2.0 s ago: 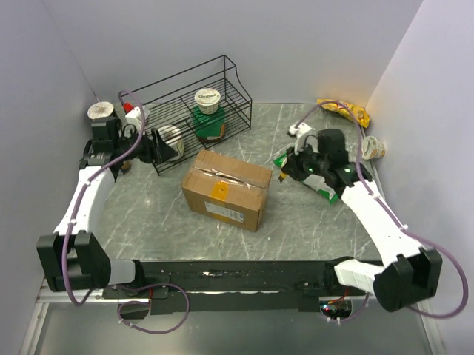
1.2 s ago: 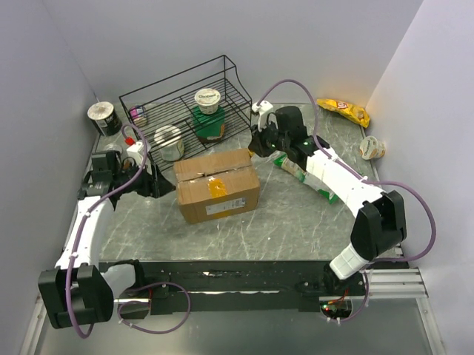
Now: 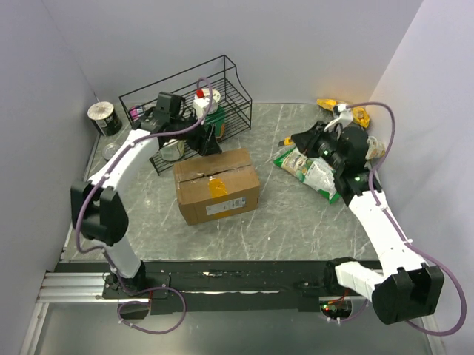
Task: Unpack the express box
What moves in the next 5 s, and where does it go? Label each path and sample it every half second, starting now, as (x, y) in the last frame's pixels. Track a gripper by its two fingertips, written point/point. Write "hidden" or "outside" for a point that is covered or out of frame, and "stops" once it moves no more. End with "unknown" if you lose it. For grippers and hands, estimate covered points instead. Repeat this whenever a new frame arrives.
yellow utility knife: (289, 141) (278, 142) (271, 143) (269, 143) (267, 144) (264, 145) (262, 147) (263, 148) (265, 152) stops
robot's left gripper: (212, 141)/(222, 151) (214, 151)/(223, 159) (215, 153)/(223, 160) (214, 154)/(223, 161) (214, 154)/(223, 161) (215, 155)/(223, 161) (215, 155)/(223, 161) stops
robot's right gripper: (293, 135)/(295, 135) (279, 136)/(280, 137) (275, 138)/(276, 138) (274, 138)/(275, 139) (271, 139)/(272, 140) (267, 141)/(268, 142) (266, 141)/(267, 142) (267, 143)/(268, 144) (268, 147)/(270, 148) (270, 150)/(272, 151) (272, 143)/(274, 144)

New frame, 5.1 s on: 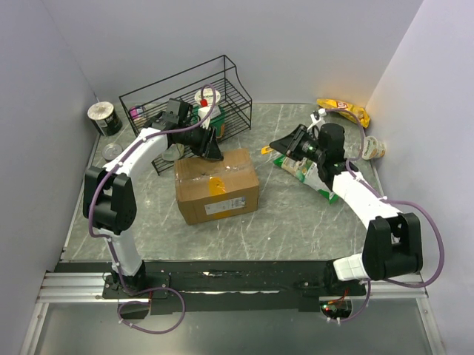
brown cardboard box: (217, 186) (217, 186) (217, 186) (217, 186) (218, 185) (218, 184) (218, 182) (218, 181) (218, 179) stops
yellow utility knife: (267, 149) (264, 149) (264, 151) (265, 152) (266, 152) (266, 152) (267, 153) (267, 151) (264, 143) (262, 135) (260, 130)
robot's left gripper: (218, 156)/(223, 158) (218, 156)/(223, 158) (218, 156)/(223, 158) (219, 155)/(223, 158) (219, 154)/(224, 156) (218, 153)/(223, 154) (215, 151)/(221, 153) (211, 146)/(218, 147) stops
robot's right gripper: (271, 144)/(272, 145) (268, 144)/(269, 146) (268, 146)/(269, 148) (269, 148)/(270, 149) (270, 148)/(271, 150) (269, 146)/(270, 148) (268, 147)/(270, 148) (272, 151)/(273, 153) (284, 137)/(286, 139) (270, 126)/(271, 128) (265, 125)/(266, 126)

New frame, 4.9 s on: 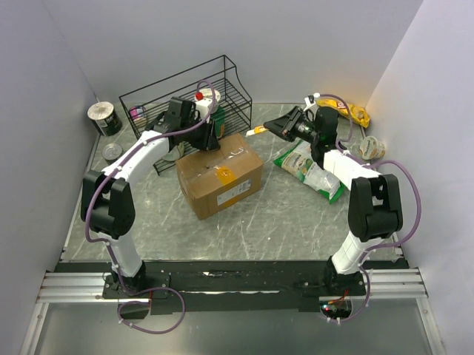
yellow utility knife: (260, 129) (260, 132) (261, 134) (263, 138) (268, 144) (271, 148) (274, 151) (278, 159) (286, 166) (283, 174) (271, 178)
robot's left gripper: (215, 146)/(220, 147) (216, 146)/(221, 147) (216, 145)/(220, 147) (217, 145)/(222, 147) (220, 146)/(225, 148) (220, 146)/(224, 147) (219, 146)/(224, 148) (219, 145)/(224, 147) (220, 144)/(224, 146) (192, 132)/(203, 138) (176, 168)/(177, 169)
robot's right gripper: (265, 124)/(266, 125) (264, 127)/(265, 129) (264, 129)/(265, 131) (267, 134)/(268, 135) (273, 141)/(274, 142) (276, 144)/(277, 145) (278, 147)/(279, 148) (282, 153)/(283, 155) (295, 161)/(297, 162) (284, 171)/(286, 170) (272, 179)/(274, 178)

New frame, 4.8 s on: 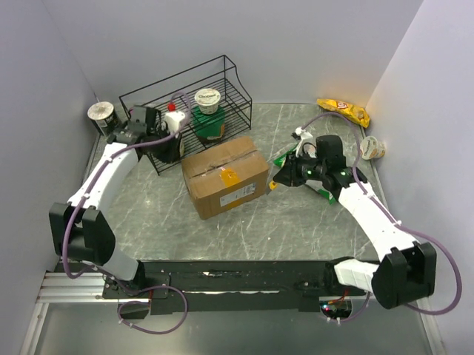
brown cardboard box: (225, 177) (225, 172) (225, 171) (227, 171) (244, 178) (246, 178) (244, 179) (228, 171) (219, 168) (214, 167) (229, 171)
yellow utility knife: (274, 183) (265, 167) (264, 162) (266, 161) hidden (295, 163) (288, 181) (268, 176) (262, 169) (260, 166) (268, 155)
robot's left gripper: (178, 157)/(179, 158) (186, 182)/(189, 185) (181, 164)/(181, 164) (190, 168)/(190, 169) (236, 192)/(237, 195) (209, 137)/(214, 142) (210, 150)/(219, 153) (210, 175)/(216, 179) (166, 153)/(180, 156) (167, 157)/(181, 156) (193, 179)/(203, 182)
robot's right gripper: (274, 178)/(276, 177) (264, 167)/(266, 166) (262, 156)/(264, 155) (265, 156)/(267, 155) (251, 140)/(253, 138) (295, 146)/(297, 145) (287, 195)/(290, 193) (265, 171)/(267, 170) (256, 156)/(258, 154) (258, 160)/(260, 159) (266, 151)/(268, 150)

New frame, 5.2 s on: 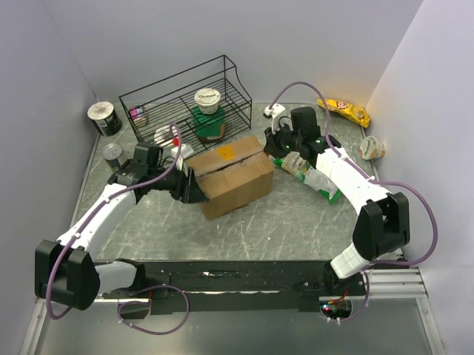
yellow utility knife: (267, 153) (284, 132) (285, 124) (278, 128) (272, 131) (270, 134) (270, 135) (273, 139) (272, 136) stops
robot's left gripper: (200, 194)/(208, 199) (204, 148)/(212, 159) (216, 139)/(225, 144) (224, 149)/(231, 153) (225, 149)/(231, 153) (225, 150)/(231, 153) (226, 151)/(231, 153) stops
robot's right gripper: (264, 150)/(266, 148) (293, 128)/(296, 128) (290, 118)/(291, 118) (285, 120)/(285, 121) (276, 126)/(277, 127) (272, 128)/(273, 129) (273, 129)/(275, 129) (276, 133)/(277, 134) (278, 129)/(280, 130) (272, 129)/(274, 129) (273, 128)/(275, 128)

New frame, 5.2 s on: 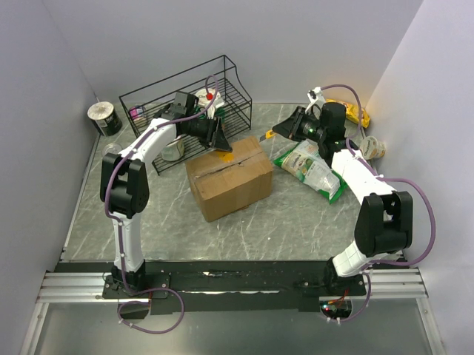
brown cardboard box: (229, 178) (229, 178) (230, 178) (231, 178) (231, 178) (220, 176) stops
yellow utility knife: (270, 134) (271, 136) (274, 141) (276, 147) (278, 155) (261, 141) (259, 133) (259, 129) (254, 130) stops
robot's left gripper: (229, 150)/(232, 150) (229, 150)/(232, 150) (230, 150)/(233, 150) (231, 150)/(235, 150) (230, 147)/(234, 148) (214, 146)/(222, 148) stops
robot's right gripper: (273, 128)/(275, 128) (273, 130)/(275, 130) (276, 135)/(278, 136) (279, 142)/(282, 142) (281, 150)/(284, 150) (263, 135)/(265, 135) (267, 128)/(269, 128) (262, 123)/(264, 124) (258, 125)/(259, 126) stops

